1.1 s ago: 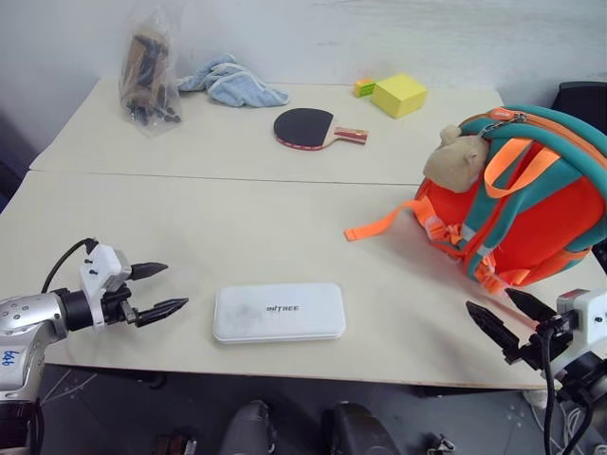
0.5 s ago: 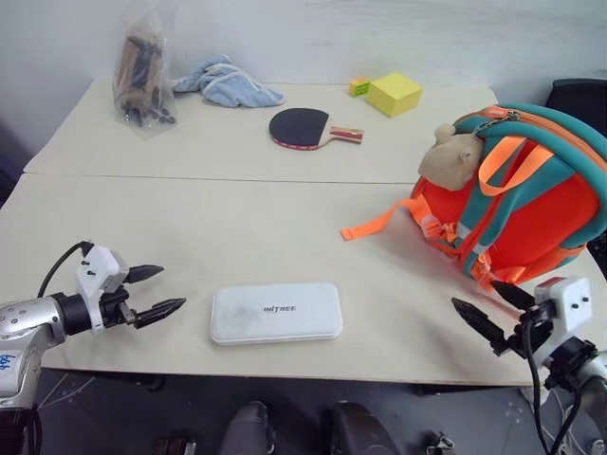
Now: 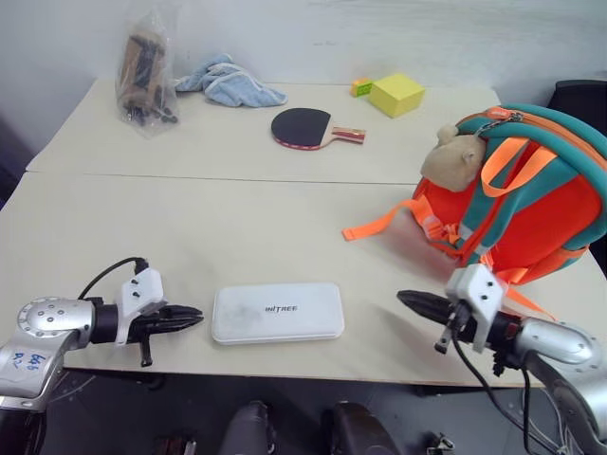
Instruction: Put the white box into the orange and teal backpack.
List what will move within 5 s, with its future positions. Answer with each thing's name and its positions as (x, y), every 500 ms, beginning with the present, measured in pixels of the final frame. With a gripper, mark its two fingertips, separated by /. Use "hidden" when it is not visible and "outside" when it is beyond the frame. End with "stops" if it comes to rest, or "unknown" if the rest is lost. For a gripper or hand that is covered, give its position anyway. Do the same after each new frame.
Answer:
white box: (279, 312) (299, 307) (312, 304) (314, 303) (314, 299) (317, 291) (321, 253) (281, 200) (270, 177) (292, 126) (334, 148)
orange and teal backpack: (517, 194) (517, 194) (517, 194) (519, 196) (529, 205) (529, 205) (529, 205) (525, 199) (528, 194) (480, 214) (448, 235)
beige plush keychain: (455, 161) (455, 161) (455, 161) (458, 163) (469, 170) (469, 170) (469, 170) (463, 166) (464, 152) (392, 203) (389, 228)
left gripper: (204, 318)/(202, 313) (234, 311)/(233, 306) (244, 306)/(239, 299) (250, 312)/(240, 304) (294, 307)/(280, 304) (300, 298)/(290, 296) (303, 262)/(293, 263) (272, 213)/(267, 217) (264, 193)/(260, 198) (279, 153)/(272, 159) (303, 177)/(296, 178)
right gripper: (396, 296)/(398, 292) (382, 300)/(384, 297) (377, 297)/(379, 294) (370, 298)/(372, 294) (370, 300)/(371, 296) (379, 304)/(384, 298) (417, 310)/(435, 300) (455, 233)/(503, 219) (445, 201)/(476, 194) (392, 253)/(408, 246) (419, 270)/(429, 263)

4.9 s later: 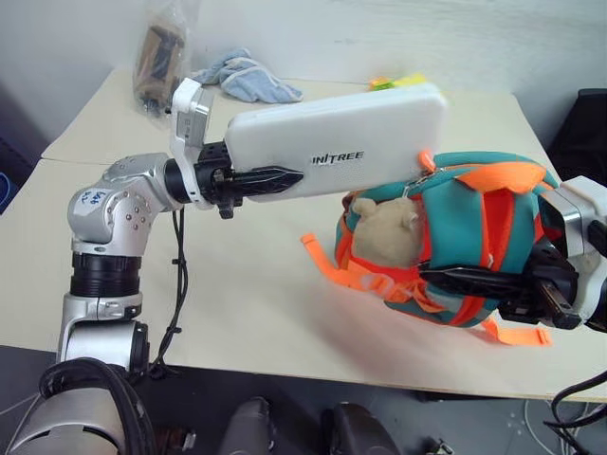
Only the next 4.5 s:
white box: (335, 143) (331, 167) hidden hidden hidden hidden hidden hidden hidden hidden
orange and teal backpack: (448, 238) (448, 226) (435, 233) (418, 238) (423, 233) (422, 229) (422, 225) (414, 240) (420, 237) (430, 233)
beige plush keychain: (389, 230) (392, 219) (364, 231) (338, 239) (349, 234) (356, 226) (360, 176) (266, 228) (283, 244) (297, 251)
left gripper: (304, 175)/(296, 178) (298, 186)/(296, 178) (352, 205)/(351, 195) (348, 198)/(357, 173) (305, 213)/(328, 152) (364, 260)/(365, 193) (365, 187)/(358, 163) (272, 236)/(271, 213) (263, 260)/(263, 232) (245, 276)/(246, 242)
right gripper: (418, 273)/(429, 265) (420, 260)/(430, 254) (396, 272)/(405, 266) (379, 279)/(388, 273) (378, 269)/(387, 266) (376, 264)/(385, 262) (388, 251)/(396, 247) (399, 279)/(407, 275) (445, 301)/(456, 282) (497, 326)/(511, 288)

